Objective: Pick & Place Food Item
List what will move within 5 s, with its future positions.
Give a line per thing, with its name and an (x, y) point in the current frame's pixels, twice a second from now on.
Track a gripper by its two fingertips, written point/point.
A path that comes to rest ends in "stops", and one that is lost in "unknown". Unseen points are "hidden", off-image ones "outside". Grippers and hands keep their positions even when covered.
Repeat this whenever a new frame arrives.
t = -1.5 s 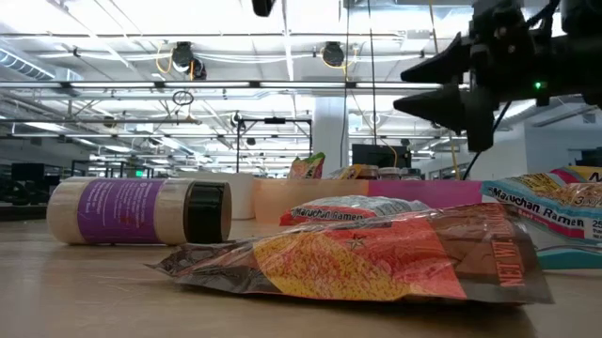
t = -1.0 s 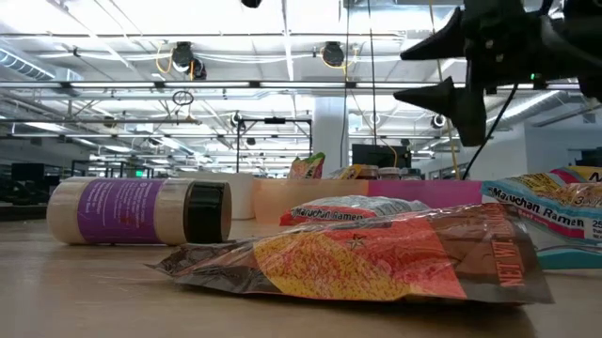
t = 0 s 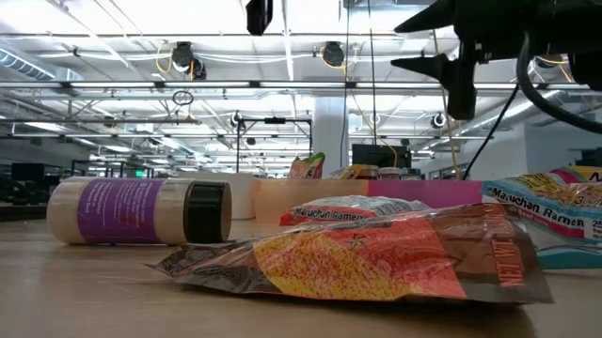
iridescent metal spoon: hidden hidden hidden hidden hidden hidden hidden hidden (341, 2) (335, 11) (319, 39)
robot's right gripper: (390, 63)/(393, 34) (379, 36)/(383, 5) outside outside (361, 9)/outside (353, 2)/outside outside outside (351, 10)/(351, 9) (346, 43)/(346, 43) (330, 84)/(330, 84)

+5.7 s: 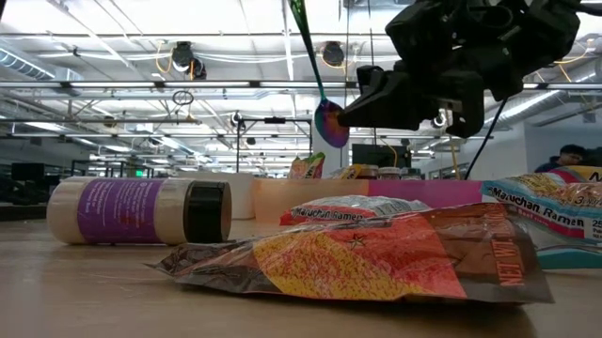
iridescent metal spoon: (315, 69) (315, 70) (315, 70) (315, 72) (298, 80) (263, 87) (244, 110) (240, 145) (236, 173) hidden hidden
robot's left gripper: outside (299, 23)/(302, 4) (298, 25)/(299, 10) (298, 15)/(298, 14) (291, 22)/(291, 21) (251, 51)/(251, 51) (237, 73)/(237, 73) (231, 126)/(231, 126) (239, 154)/(239, 154) (240, 169)/(240, 169) (241, 170)/(241, 172)
robot's right gripper: (338, 120)/(338, 120) (338, 120)/(338, 120) (337, 120)/(337, 120) (338, 120)/(338, 120) (336, 111)/(331, 110) (336, 119)/(324, 113) (334, 115)/(323, 110) (335, 118)/(324, 112) (336, 126)/(325, 119) stops

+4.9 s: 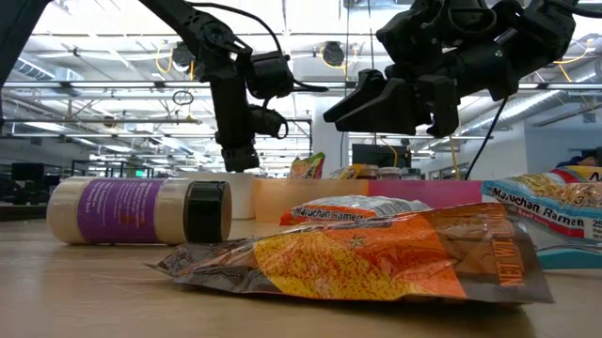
robot's left gripper: (241, 170)/(241, 171) (246, 165)/(246, 166) (238, 160)/(242, 170) (238, 157)/(244, 166) (236, 80)/(246, 77) (219, 20)/outside (225, 37)/(218, 3) (243, 47)/(241, 23) (254, 33)/(257, 15) (254, 40)/(258, 17) outside
robot's right gripper: (335, 125)/(325, 119) (335, 125)/(325, 119) (335, 125)/(325, 119) (335, 125)/(325, 119) (334, 124)/(324, 118) (334, 123)/(324, 118) (330, 115)/(322, 111) (324, 94)/(319, 103) (323, 84)/(321, 105) (328, 70)/(321, 89) (321, 46)/(315, 59)

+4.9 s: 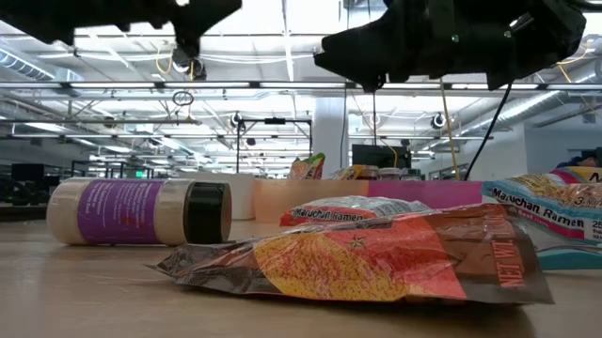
robot's left gripper: (244, 2)/outside outside outside outside (244, 30)/(239, 7) (223, 80)/(210, 49) (37, 54)/outside outside outside outside outside
robot's right gripper: (321, 45)/(315, 60) (330, 27)/(322, 39) outside outside (374, 44)/(360, 44) (394, 130)/(373, 113) (380, 124)/(362, 109) (364, 136)/(346, 125) (356, 132)/(340, 123) (337, 102)/(324, 94) (355, 131)/(340, 121)

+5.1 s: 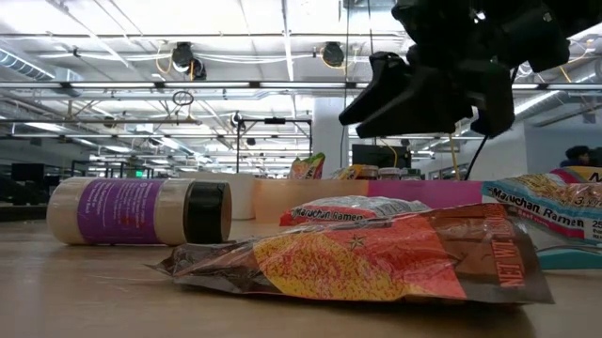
robot's left gripper: outside outside outside outside outside outside outside outside outside outside (165, 73)/(168, 57)
robot's right gripper: (356, 131)/(341, 122) (350, 120)/(337, 112) (350, 120)/(337, 112) (350, 121)/(337, 112) (350, 121)/(337, 112) (351, 122)/(338, 114) (351, 122)/(338, 114) (351, 122)/(338, 114) (351, 122)/(338, 114) (342, 80)/(326, 74) (333, 40)/(326, 35)

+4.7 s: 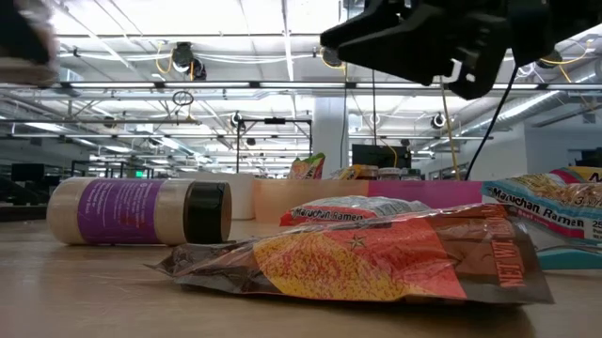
clear jar of reddish-brown spice: (25, 39) (209, 46) (278, 31) (305, 11) (293, 30) (304, 25) (314, 21) (317, 19) hidden hidden (247, 7)
robot's left gripper: (56, 84)/(54, 64) (226, 82)/(232, 70) (296, 63)/(302, 42) (325, 38)/(330, 11) (312, 57)/(317, 34) (331, 60)/(337, 35) (342, 48)/(347, 22) (347, 40)/(351, 16) outside outside (263, 37)/(261, 0)
robot's right gripper: (338, 51)/(322, 41) (333, 35)/(332, 35) (333, 35)/(333, 35) (331, 30)/(331, 30) (327, 38)/(327, 38) (331, 41)/(331, 41) (334, 35)/(334, 35) (334, 36)/(334, 36) (327, 36)/(327, 36) (326, 51)/(324, 49) (332, 39)/(318, 21)

